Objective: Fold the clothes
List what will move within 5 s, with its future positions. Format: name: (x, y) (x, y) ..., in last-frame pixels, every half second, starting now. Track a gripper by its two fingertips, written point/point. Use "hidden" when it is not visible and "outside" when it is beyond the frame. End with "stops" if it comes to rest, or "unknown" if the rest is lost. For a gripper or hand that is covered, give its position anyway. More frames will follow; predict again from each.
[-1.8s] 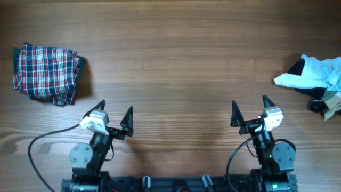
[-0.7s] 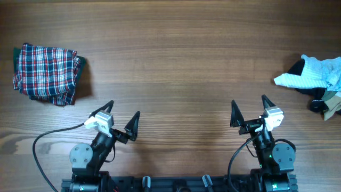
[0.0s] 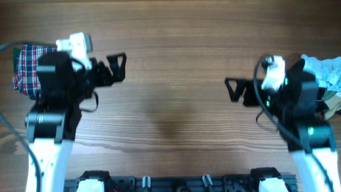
black shirt: (313, 86) (313, 86) (313, 86) (313, 86) (313, 86) (313, 86) (316, 67) (288, 70) (261, 57) (276, 59) (254, 64)
light blue striped garment: (314, 74) (314, 74) (314, 74) (314, 74) (314, 74) (314, 74) (323, 92) (329, 130) (329, 130) (329, 130) hidden
tan garment: (332, 105) hidden (332, 105) (332, 105) (332, 105) (332, 105) (318, 102) (320, 118) stops
crumpled white garment: hidden hidden hidden hidden hidden hidden (326, 93) (317, 98) (316, 95) stops
robot's left gripper: (97, 60)/(124, 57) (107, 59)/(132, 56) (109, 67)/(133, 62) (109, 67)/(133, 62) (113, 69)/(137, 64) (114, 71)/(138, 66) (114, 71)/(138, 66) (114, 71)/(138, 66) (114, 70)/(138, 65) (114, 68)/(138, 63) (134, 71)/(159, 71)
robot's right gripper: (227, 79)/(251, 80) (277, 48)/(299, 61) (280, 50)/(299, 60) (284, 60)/(300, 68) (292, 62)/(302, 68) (300, 64)/(300, 64) outside outside outside outside (190, 19)/(214, 17)

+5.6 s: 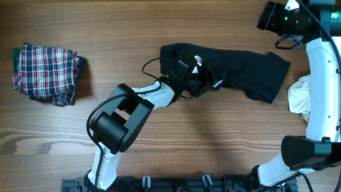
black shirt: (228, 69) (228, 69) (204, 62) (186, 64) (186, 52) (185, 38) (148, 49) (149, 54) (155, 57) (141, 51) (153, 49)
robot's left gripper: (211, 87)/(225, 78) (219, 82)/(221, 80) (162, 25)/(162, 25) (136, 29)/(137, 29) (136, 29)/(136, 29) outside outside outside outside outside outside
robot's right gripper: (260, 19)/(286, 27) (261, 29)/(283, 36) (254, 31)/(279, 36) (221, 75)/(239, 79) (230, 68)/(230, 68) outside outside (237, 23)/(238, 23) (210, 51)/(220, 51) (166, 84)/(176, 73) (178, 70)/(192, 63)

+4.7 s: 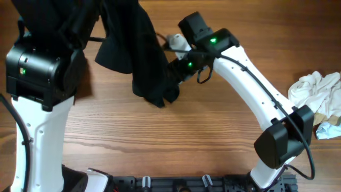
black shirt: (136, 49) (144, 48) (133, 45) (134, 46) (144, 42) (173, 29) (202, 40) (224, 79) (228, 85) stops
robot's left gripper: outside outside outside outside outside outside outside outside (194, 57)/(209, 56) (206, 88)/(224, 79) (207, 79)/(207, 79)
robot's right gripper: (170, 75)/(183, 67) (175, 73)/(187, 64) (145, 84)/(150, 71) (134, 69)/(143, 58) (121, 68)/(123, 66) (214, 18)/(214, 18) (278, 17)/(279, 17) (258, 29)/(258, 29) (277, 53)/(277, 53) stops

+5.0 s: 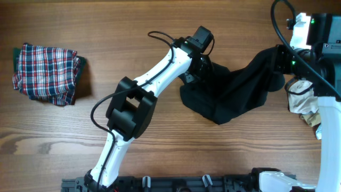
black shirt: (229, 86) (201, 72) (178, 50) (179, 45) (181, 52) (150, 83) (143, 83) (143, 83) (144, 83) (155, 72) (163, 54)
robot's left gripper: (208, 80)/(208, 80) (129, 5)/(129, 5) outside outside outside outside outside outside outside outside outside
robot's right gripper: (276, 55)/(277, 55) (277, 52)/(277, 52) (265, 41)/(265, 41) (288, 10)/(288, 9) (268, 18)/(268, 18) (255, 35)/(255, 34) (174, 95)/(182, 86) (162, 101)/(169, 90) (157, 104)/(160, 99) (191, 80)/(191, 79) (218, 78)/(219, 78)

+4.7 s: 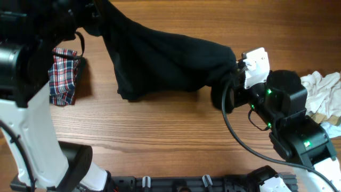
black shirt: (164, 60) (162, 49) (165, 38) (186, 29) (198, 20) (191, 37) (165, 78) (164, 79) (156, 76) (150, 73) (149, 73)
robot's left gripper: outside outside outside outside outside outside (119, 11)/(130, 12) (157, 51)/(157, 51) (116, 52)/(116, 52) stops
robot's right gripper: (231, 68)/(231, 68) (212, 77)/(213, 77) (248, 11)/(249, 11) (258, 20)/(258, 20) (249, 19)/(249, 19) (232, 43)/(238, 39) (219, 65)/(230, 63) (217, 72)/(227, 72) (208, 73)/(220, 73) (194, 62)/(208, 59) (197, 69)/(197, 69)

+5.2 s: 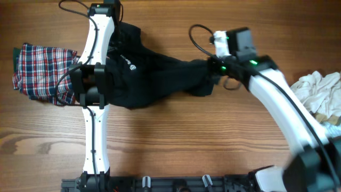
black shirt: (148, 74) (158, 83) (162, 88) (162, 89) (162, 89) (162, 89) (165, 86) (172, 80) stops
robot's left gripper: (118, 53)/(118, 53) (118, 52)/(118, 52) (118, 52)/(118, 52) (118, 52)/(118, 52) (118, 52)/(118, 52) (118, 51)/(119, 51) (119, 51)/(119, 51) (118, 53)/(123, 51) (122, 25)/(137, 19) (144, 25)/(155, 24) (139, 34)/(142, 34)
robot's right gripper: (208, 64)/(208, 64) (224, 110)/(225, 110) (197, 70)/(214, 66) (201, 77)/(206, 77) (244, 54)/(244, 54) (208, 67)/(219, 69) (213, 64)/(214, 64) (246, 42)/(260, 46) (221, 52)/(236, 53) (221, 52)/(236, 54) (224, 52)/(237, 54)

